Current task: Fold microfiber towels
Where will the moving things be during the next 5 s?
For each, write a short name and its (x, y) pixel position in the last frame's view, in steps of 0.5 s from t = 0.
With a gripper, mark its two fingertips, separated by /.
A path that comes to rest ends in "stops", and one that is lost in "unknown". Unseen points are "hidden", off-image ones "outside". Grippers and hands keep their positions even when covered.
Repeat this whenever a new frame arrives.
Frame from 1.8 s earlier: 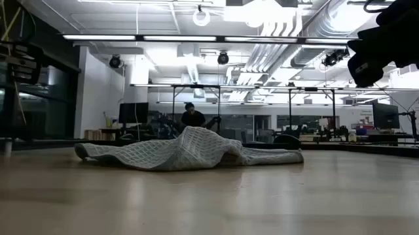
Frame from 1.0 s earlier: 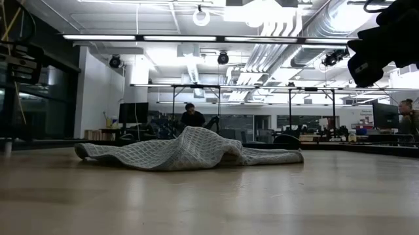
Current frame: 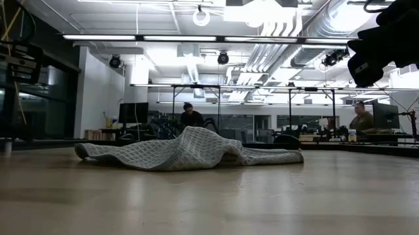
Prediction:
robot's left gripper: outside outside (33, 6)/outside (63, 23)/(49, 10) (83, 10)/outside (96, 80)/(87, 80) (77, 106)/(68, 107) (75, 106)/(66, 107) stops
robot's right gripper: (357, 39)/(349, 46) (357, 39)/(349, 46) (357, 39)/(349, 46) (349, 20)/(343, 28) (324, 33)/(319, 41) (256, 62)/(254, 67) (212, 110)/(212, 113) (214, 131)/(214, 134) (210, 134)/(209, 138) (206, 137)/(206, 140) (190, 133)/(190, 136)

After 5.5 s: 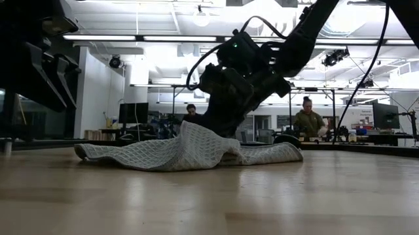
white waffle-weave microfiber towel: (194, 149) (198, 146) (200, 144) (203, 140) (204, 137) (208, 129) (210, 118) (211, 100) (223, 87) (228, 82) (228, 79)
robot's left gripper: (72, 107)/(63, 106) (65, 130)/(54, 133) (76, 136)/(67, 142) (79, 143)/(69, 150) (86, 151)/(78, 160) (82, 150)/(82, 150) (102, 87)/(102, 87) (118, 56)/(118, 56) (145, 43)/(145, 43) (161, 17)/(161, 17) (163, 13)/(163, 13)
robot's right gripper: (190, 136)/(190, 136) (194, 115)/(194, 115) (193, 112)/(193, 112) (189, 106)/(189, 106) (186, 96)/(186, 96) (199, 70)/(199, 70) (227, 64)/(227, 64) (254, 36)/(254, 36) (272, 10)/(272, 10) (280, 11)/(280, 11) (286, 12)/(286, 12)

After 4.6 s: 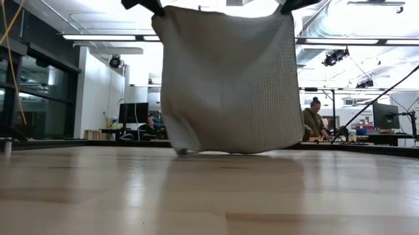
white waffle-weave microfiber towel: (229, 81) (227, 79) (227, 76) (223, 86) (220, 96) (215, 110) (209, 120) (213, 135) (207, 140) (204, 144) (207, 146)
robot's left gripper: (162, 13)/(162, 13) (165, 11)/(165, 11) (163, 9)/(163, 9) (151, 18)/(151, 18) (164, 24)/(164, 24) (144, 56)/(144, 56) (119, 82)/(119, 82) (113, 104)/(113, 104) (81, 125)/(81, 125) (72, 127)/(72, 127) (57, 153)/(57, 153)
robot's right gripper: (282, 11)/(282, 11) (285, 10)/(285, 10) (281, 8)/(281, 8) (283, 21)/(283, 21) (279, 26)/(279, 26) (279, 62)/(279, 62) (297, 75)/(297, 75) (311, 102)/(311, 102) (321, 115)/(321, 115) (352, 127)/(352, 127) (367, 123)/(367, 123)

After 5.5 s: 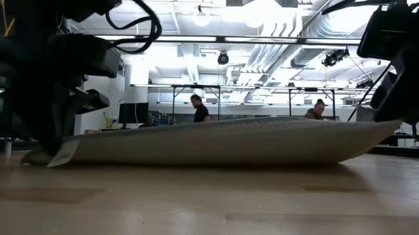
white waffle-weave microfiber towel: (209, 149) (212, 153) (215, 158) (216, 161) (217, 162) stops
robot's left gripper: (55, 153)/(55, 153) (42, 145)/(42, 145) (46, 137)/(39, 134) (53, 134)/(43, 129) (54, 134)/(43, 129) (68, 147)/(59, 146) (66, 167)/(56, 167) (55, 169)/(43, 167) (81, 148)/(72, 147) (111, 119)/(103, 117) (135, 113)/(132, 110)
robot's right gripper: (378, 122)/(378, 122) (413, 134)/(413, 134) outside outside outside (414, 126)/(404, 139) (408, 128)/(401, 137) (400, 128)/(394, 135) (356, 124)/(353, 130) (315, 119)/(315, 123) (281, 113)/(282, 117)

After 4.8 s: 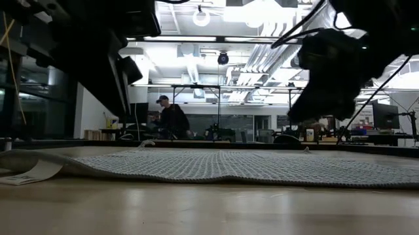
robot's left gripper: (127, 116)/(123, 114) (153, 98)/(151, 93) (171, 114)/(171, 110) (198, 112)/(200, 108) (164, 139)/(162, 139) (128, 157)/(118, 163) (137, 121)/(129, 123) (122, 138)/(114, 140) (112, 146)/(104, 150) (116, 149)/(109, 151) (116, 149)/(108, 151)
robot's right gripper: (288, 116)/(290, 120) (278, 113)/(279, 117) (267, 103)/(267, 107) (261, 98)/(260, 103) (289, 129)/(288, 131) (301, 129)/(298, 131) (300, 130)/(297, 132) (312, 141)/(310, 143) (313, 141)/(311, 143) (316, 141)/(314, 144) (318, 142)/(316, 145)

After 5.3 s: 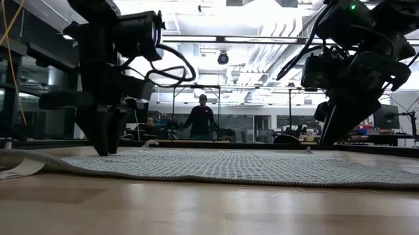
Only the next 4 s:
robot's left gripper: (112, 153)/(104, 156) (110, 158)/(102, 161) stops
robot's right gripper: (323, 144)/(321, 147) (336, 152)/(333, 154) (330, 154)/(327, 154) (342, 157)/(338, 157) (330, 144)/(326, 146) (334, 146)/(329, 148) (340, 151)/(331, 154) (341, 161)/(334, 161) (339, 166)/(333, 165)

